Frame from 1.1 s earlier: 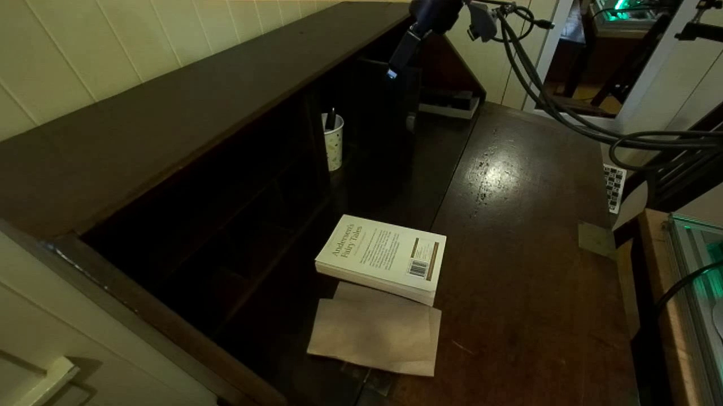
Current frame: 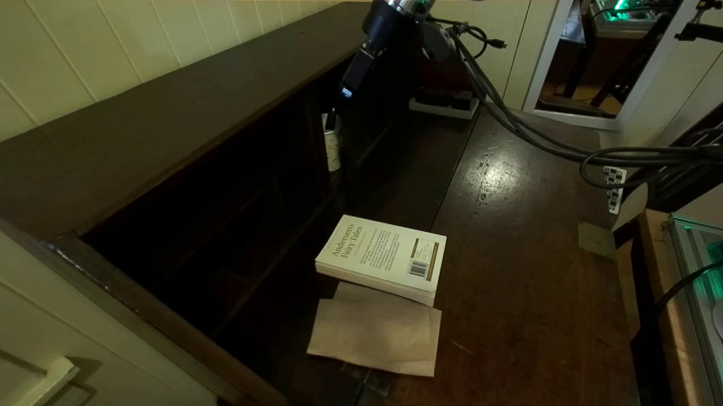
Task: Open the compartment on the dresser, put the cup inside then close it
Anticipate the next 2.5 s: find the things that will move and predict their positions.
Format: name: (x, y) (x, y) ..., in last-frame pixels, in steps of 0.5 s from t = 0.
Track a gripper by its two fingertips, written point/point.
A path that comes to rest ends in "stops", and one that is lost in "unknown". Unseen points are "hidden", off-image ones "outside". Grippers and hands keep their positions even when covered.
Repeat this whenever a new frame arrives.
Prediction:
gripper: (354, 91)/(341, 103) (350, 89)/(335, 100) (365, 81)/(344, 92) (396, 80)/(374, 92) (427, 78)/(406, 90) (439, 80)/(419, 92)

